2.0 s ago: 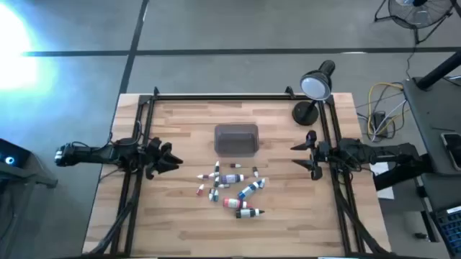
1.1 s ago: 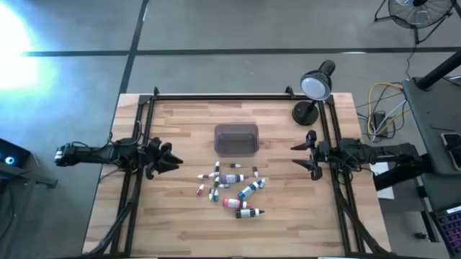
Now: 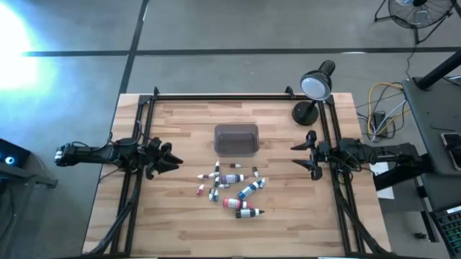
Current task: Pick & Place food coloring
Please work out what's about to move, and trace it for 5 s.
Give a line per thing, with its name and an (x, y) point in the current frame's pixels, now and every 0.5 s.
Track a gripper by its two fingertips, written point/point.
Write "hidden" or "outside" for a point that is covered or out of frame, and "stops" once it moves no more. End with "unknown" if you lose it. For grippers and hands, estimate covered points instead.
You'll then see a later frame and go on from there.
robot's left gripper: (182, 163)/(180, 166) (182, 163)/(180, 166) (182, 160)/(181, 163) (178, 135)/(177, 135) (179, 136)/(178, 136) (177, 133)/(176, 132) (178, 133)/(176, 132) (182, 141)/(181, 141) (185, 149)/(185, 152) stops
robot's right gripper: (291, 160)/(290, 150) (291, 160)/(290, 150) (291, 160)/(290, 150) (290, 153)/(291, 142) (293, 150)/(294, 139) (307, 122)/(306, 119) (285, 146)/(285, 148) (275, 173)/(283, 176) (263, 178)/(271, 182) (258, 181)/(264, 184) (257, 184)/(265, 184)

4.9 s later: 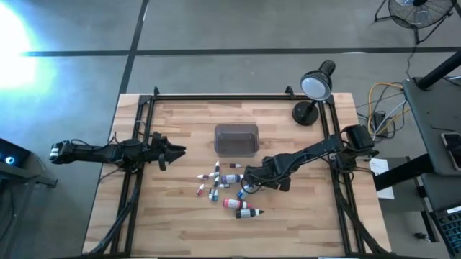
small blue food coloring bottle: (262, 186) (262, 186) (262, 186) (262, 186) (262, 185) hidden hidden (228, 136) stops
large blue food coloring bottle: (247, 189) (247, 189) (246, 189) (246, 189) (244, 189) (237, 190) stops
robot's right gripper: (257, 182)/(265, 185) (257, 182)/(265, 180) (258, 184)/(265, 181) (260, 184)/(263, 183) (259, 183)/(261, 182) (233, 160)/(235, 159) (234, 136)/(238, 134) (255, 170)/(262, 166) (254, 179)/(264, 176) (253, 174)/(261, 171) (253, 176)/(259, 173)

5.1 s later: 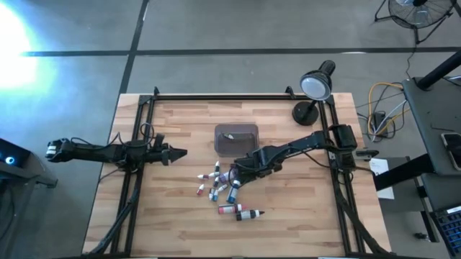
large black food coloring bottle: (249, 215) (249, 215) (249, 215) (249, 215) (249, 215) (249, 215) (249, 215) (249, 215) (251, 216) (267, 220) (303, 203)
robot's left gripper: (187, 152)/(188, 153) (187, 152)/(188, 153) (187, 152)/(188, 153) (188, 157)/(188, 157) (188, 160)/(189, 162) stops
robot's right gripper: (253, 175)/(259, 173) (254, 172)/(256, 171) (242, 142)/(246, 141) (239, 149)/(247, 143) (250, 187)/(259, 182) (261, 220)/(260, 207) (256, 218)/(256, 207) (257, 217)/(258, 208) (258, 217)/(258, 212) (276, 222)/(279, 219) (312, 211)/(317, 208)

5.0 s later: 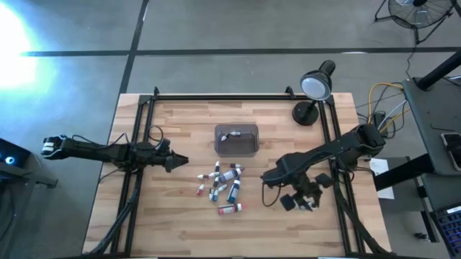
large black food coloring bottle: (305, 202) (316, 189) (317, 189) (318, 189) hidden hidden hidden (310, 182) stops
robot's right gripper: (313, 211)/(318, 208) (321, 212)/(326, 209) (296, 195)/(303, 194) (310, 188)/(322, 191) (314, 188)/(324, 191) (304, 188)/(313, 189) (303, 182)/(317, 183) (303, 171)/(317, 174) (310, 171)/(316, 172) (310, 173)/(316, 175) (310, 176)/(316, 178)

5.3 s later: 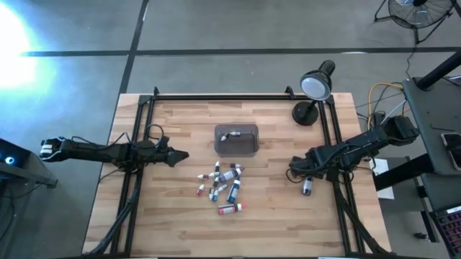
large black food coloring bottle: (308, 184) hidden hidden hidden hidden hidden hidden (275, 146) stops
robot's right gripper: (307, 172)/(312, 174) (284, 136)/(289, 135) (279, 125)/(284, 124) (278, 130)/(282, 131) (275, 136)/(280, 136) (273, 140)/(279, 140) (269, 142)/(280, 140) (275, 150)/(289, 150) (272, 142)/(286, 143) (271, 146)/(283, 146) (272, 143)/(281, 142)

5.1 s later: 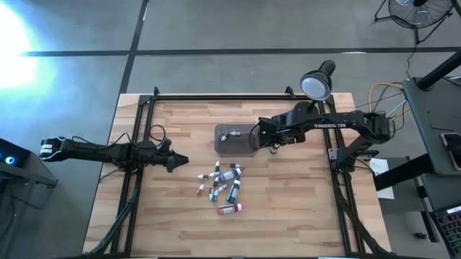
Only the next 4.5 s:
large black food coloring bottle: (275, 146) (275, 146) (276, 146) hidden hidden hidden (249, 133) (250, 132) stops
robot's right gripper: (272, 143)/(281, 142) (272, 144)/(280, 142) (275, 145)/(280, 144) (275, 145)/(279, 144) (256, 131)/(261, 128) (246, 131)/(249, 128) (245, 133)/(248, 129) (249, 130)/(254, 126) (249, 129)/(257, 122) (245, 157)/(247, 145)

